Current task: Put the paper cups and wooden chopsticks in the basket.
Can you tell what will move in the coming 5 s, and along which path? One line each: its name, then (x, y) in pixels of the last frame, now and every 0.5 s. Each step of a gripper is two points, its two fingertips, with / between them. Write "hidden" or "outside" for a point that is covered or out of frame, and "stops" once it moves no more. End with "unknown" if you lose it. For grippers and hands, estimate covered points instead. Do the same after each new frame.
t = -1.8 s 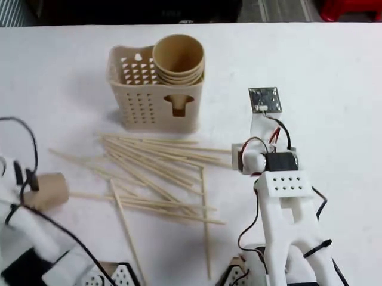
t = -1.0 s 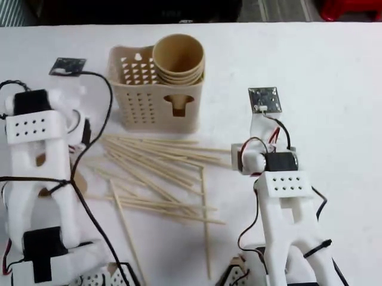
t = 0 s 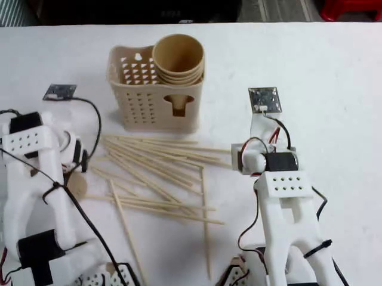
brown paper cup: (57, 178) (55, 118) (53, 58) (116, 29) (163, 35) (169, 45) (175, 56) (178, 61) stops
left gripper: (49, 167)/(55, 171) (52, 115)/(58, 118) (55, 63)/(62, 64) (118, 41)/(125, 44) (164, 42)/(171, 46) (166, 51)/(174, 56) (169, 61)/(177, 67) (168, 63)/(179, 73) (164, 52)/(176, 62) (159, 57)/(171, 66) (142, 52)/(156, 61)

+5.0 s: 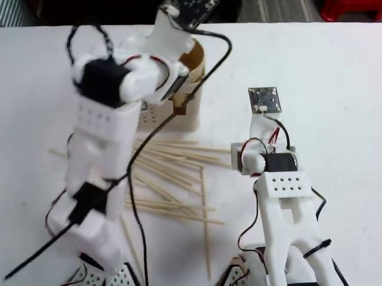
wooden chopstick: (153, 161) (153, 161) (153, 161) (153, 161) (153, 161) (153, 161) (155, 164) (160, 163) (164, 166) (165, 167) (163, 160)
wooden chopstick: (155, 153) (155, 153) (155, 153) (155, 153) (155, 153) (156, 154) (159, 159) (165, 162) (169, 167) (169, 168) (169, 164)
wooden chopstick: (155, 171) (155, 171) (155, 171) (155, 171) (155, 171) (157, 172) (164, 174) (171, 175) (176, 176) (177, 177) (181, 178)
wooden chopstick: (153, 185) (153, 185) (153, 185) (153, 185) (153, 185) (153, 185) (152, 181) (150, 178) stops
wooden chopstick: (170, 151) (170, 151) (170, 151) (170, 151) (170, 151) (170, 153) (172, 164) (174, 169) (176, 173) (177, 174) (179, 179)
left gripper: (142, 52)/(156, 61) (100, 103)/(115, 108) (57, 154)/(73, 155) (61, 172)/(73, 173) (63, 175)/(75, 174) stops
right gripper: (244, 162)/(257, 161) (225, 171)/(239, 165) (207, 180)/(222, 169) (164, 184)/(180, 166) (145, 179)/(161, 157) (147, 177)/(161, 157) (152, 172)/(160, 161) (157, 168)/(162, 160) (160, 171)/(166, 163) (161, 171)/(166, 164) (162, 167)/(167, 161)

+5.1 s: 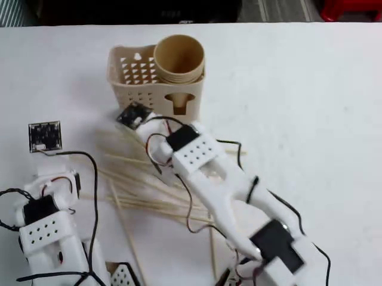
wooden chopstick: (163, 159) (157, 125) (149, 90) (137, 55) (127, 36) (128, 36) (137, 38) (141, 71) (151, 84) (155, 86) (155, 86)
wooden chopstick: (168, 163) (165, 134) (158, 102) (145, 66) (132, 43) (131, 40) (139, 41) (143, 77) (150, 89) (153, 90) (153, 90)
wooden chopstick: (153, 164) (144, 135) (132, 102) (114, 61) (103, 30) (115, 62) (144, 154) (140, 174) (137, 175) stops
wooden chopstick: (183, 179) (190, 183) (196, 187) (199, 191) stops
wooden chopstick: (172, 214) (172, 214) (169, 214) (164, 214) stops
left gripper: (63, 175)/(75, 175) (63, 175)/(75, 175) (63, 175)/(75, 175) (63, 175)/(75, 175) (63, 175)/(75, 175) (63, 175)/(75, 175) (63, 175)/(75, 175) (63, 175)/(75, 175) (65, 165)/(77, 166) (89, 156)/(103, 168) (115, 159)/(125, 183)
right gripper: (162, 166)/(168, 160) (162, 144)/(170, 138) (157, 117)/(167, 112) (140, 79)/(152, 73) (123, 45)/(136, 40) (123, 42)/(138, 36) (134, 56)/(157, 48) (144, 73)/(171, 64) (186, 103)/(206, 97) (220, 119)/(233, 116) (226, 121)/(239, 119)

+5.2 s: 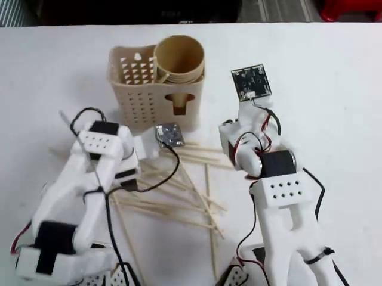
wooden chopstick: (136, 175) (144, 167) (146, 153) (146, 137) (142, 115) (126, 68) (110, 21) (133, 26) (130, 52) (124, 70) (124, 70)
wooden chopstick: (197, 191) (199, 192) (200, 196) (201, 201) (202, 204) stops
wooden chopstick: (149, 177) (149, 170) (148, 156) (148, 140) (144, 118) (128, 69) (112, 21) (135, 24) (149, 49) (155, 67) (155, 67)
wooden chopstick: (180, 182) (178, 166) (180, 157) (182, 150) (184, 144) stops
wooden chopstick: (128, 232) (127, 236) (126, 238) stops
left gripper: (122, 161)/(130, 188) (125, 167)/(129, 178) (122, 158)/(125, 165) (118, 145)/(120, 151) (113, 124)/(117, 128) (110, 68)/(116, 71) (106, 13)/(116, 13) (128, 27)/(139, 27) (103, 54)/(125, 57) (78, 88)/(108, 92) (72, 130)/(99, 132)
right gripper: (226, 122)/(239, 119) (226, 122)/(239, 119) (228, 121)/(241, 118) (231, 119)/(243, 118) (233, 119)/(245, 117) (232, 119)/(245, 117) (232, 119)/(244, 117) (232, 119)/(244, 117) (232, 119)/(244, 117) (224, 131)/(239, 128) (206, 162)/(226, 155)

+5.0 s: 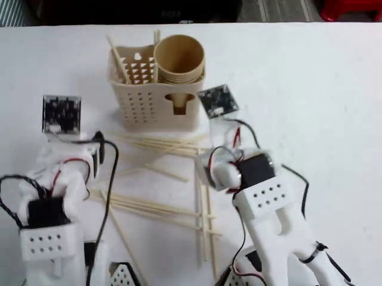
wooden chopstick: (202, 204) (202, 204) (202, 204) (219, 202) (228, 188) (230, 156) (224, 105) (195, 78) (165, 50) (151, 50) (150, 63)
wooden chopstick: (211, 223) (211, 223) (211, 223) (215, 222) (222, 217) (223, 210) stops
left gripper: (72, 130)/(99, 132) (73, 135)/(100, 135) (74, 139)/(101, 139) (74, 141)/(101, 141) (75, 142)/(102, 142) stops
right gripper: (206, 162)/(226, 155) (201, 171)/(221, 163) (195, 180)/(216, 171) (210, 178)/(220, 175) (219, 167)/(226, 165) (226, 145)/(232, 143) (219, 86)/(230, 85) (192, 51)/(204, 50) (165, 15)/(178, 14) (146, 12)/(174, 9) (158, 51)/(190, 46)

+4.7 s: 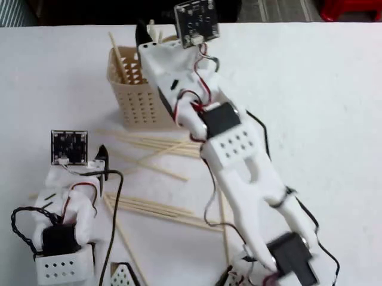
wooden chopstick: (150, 57) (149, 67) stops
wooden chopstick: (169, 217) (169, 217) (169, 217) (169, 217) (169, 217) (169, 217) (169, 214) (169, 208) (168, 197) (161, 154) (152, 103)
wooden chopstick: (166, 211) (166, 211) (166, 211) (166, 211) (166, 211) (166, 211) (166, 211) (166, 205) (165, 195) (158, 154) (149, 105)
wooden chopstick: (125, 203) (125, 203) (125, 203) (125, 203) (125, 203) (125, 203) (128, 205) (133, 207) (134, 199) (131, 164) (128, 122)
left gripper: (76, 144)/(103, 144) (76, 145)/(103, 145) (88, 151)/(113, 162) (101, 157)/(123, 178) (127, 178)/(138, 204) (143, 189)/(149, 216) (150, 198)/(156, 217) (154, 202)/(156, 211) (151, 194)/(153, 201) (144, 156)/(148, 162) (135, 112)/(143, 117)
right gripper: (140, 20)/(178, 15) (170, 73)/(198, 66) (198, 104)/(223, 100) (226, 136)/(247, 134) (247, 150)/(265, 151) (248, 150)/(266, 151) (248, 150)/(266, 151) (252, 150)/(269, 152) stops

